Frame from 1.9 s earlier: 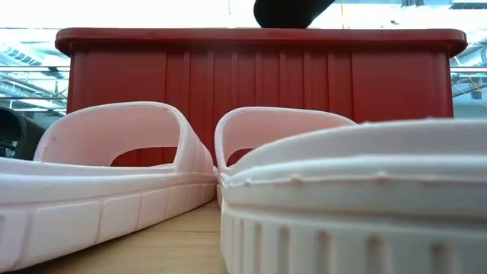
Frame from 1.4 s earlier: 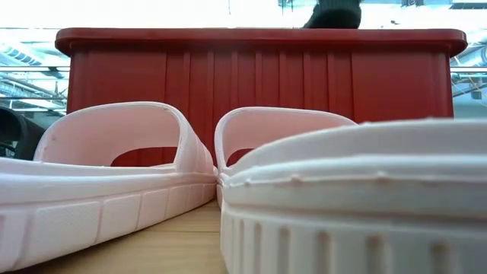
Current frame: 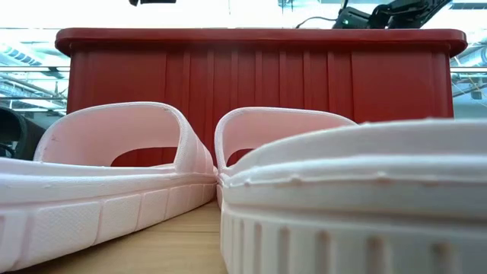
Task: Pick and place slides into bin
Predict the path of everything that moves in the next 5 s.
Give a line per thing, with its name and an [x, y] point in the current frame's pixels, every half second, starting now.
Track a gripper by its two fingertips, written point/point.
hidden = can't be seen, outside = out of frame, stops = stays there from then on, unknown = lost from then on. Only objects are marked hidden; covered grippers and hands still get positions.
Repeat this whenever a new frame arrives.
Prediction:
red plastic bin: [260, 108] [273, 108] [276, 108] [279, 107] [279, 107] [282, 107] [287, 107] stops
left gripper: [176, 2]/[176, 0] [178, 9]/[180, 0] [179, 11]/[181, 1] [180, 12]/[182, 2] [179, 13]/[182, 2] [179, 14]/[181, 3] [178, 14]/[181, 3] [179, 11]/[181, 1] outside outside outside
right gripper: [332, 82]/[339, 82] [339, 99]/[346, 99] [341, 101]/[348, 101] [342, 103]/[350, 103] [340, 102]/[352, 102] [341, 92]/[360, 92] [351, 76]/[373, 76] [360, 65]/[382, 65] [368, 55]/[388, 55] [376, 50]/[391, 50] [396, 62]/[408, 62]

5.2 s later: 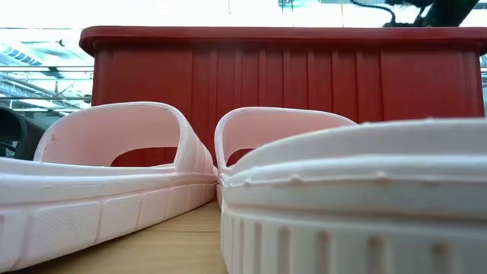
pink slide sandal: [350, 194] [350, 194] [350, 194] [350, 194] [350, 194] [350, 194] [350, 194] [350, 194] [350, 192] [349, 189] [346, 183]
red plastic bin: [287, 107] [257, 106] [243, 106] stops
right gripper: [407, 70]/[418, 70] [392, 66]/[403, 66] [381, 57]/[392, 57] [373, 46]/[384, 46] outside outside outside outside outside outside [296, 133]/[302, 112]

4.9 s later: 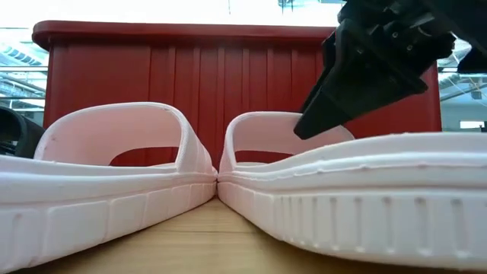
pink slide sandal: [348, 186] [343, 178] [340, 143] [327, 69] [316, 44] hidden hidden [291, 14] hidden hidden hidden
right gripper: [299, 134]/[304, 111] [290, 132]/[297, 115] [288, 108]/[295, 93] [285, 70]/[291, 58] outside outside outside [298, 38]/[306, 37] [287, 69]/[295, 69] [294, 89]/[301, 89] [302, 108]/[309, 108]

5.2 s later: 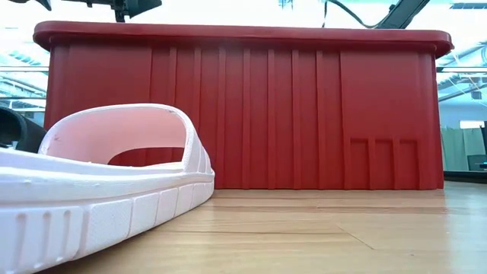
right gripper: [303, 110]/[310, 110] [301, 110]/[310, 110] [299, 110]/[313, 110] [298, 110]/[316, 110] [297, 108]/[318, 108] [298, 83]/[319, 83] [276, 35]/[282, 28] outside outside outside outside

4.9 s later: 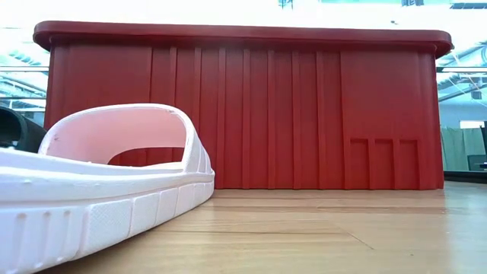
pink slide sandal: [101, 185] [101, 185] [101, 185] [101, 185] [101, 185] [103, 186] [113, 190] [115, 185] [135, 145] [177, 78] [105, 16]
right gripper: outside outside outside outside [142, 54]/[155, 29] [153, 113]/[167, 86] [158, 140]/[166, 114] [159, 137]/[167, 114] [162, 112]/[168, 96] [159, 51]/[165, 38] outside

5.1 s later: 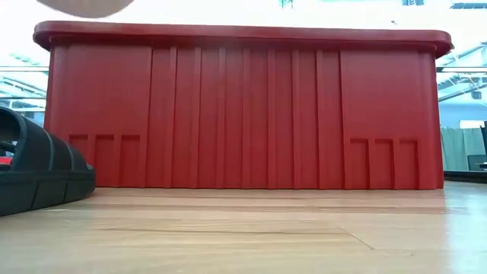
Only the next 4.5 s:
right gripper: outside outside outside outside [285, 65]/[292, 65] [296, 64]/[304, 64] [299, 68]/[307, 68] [300, 74]/[308, 74] [298, 79]/[311, 79] [296, 79]/[314, 79]

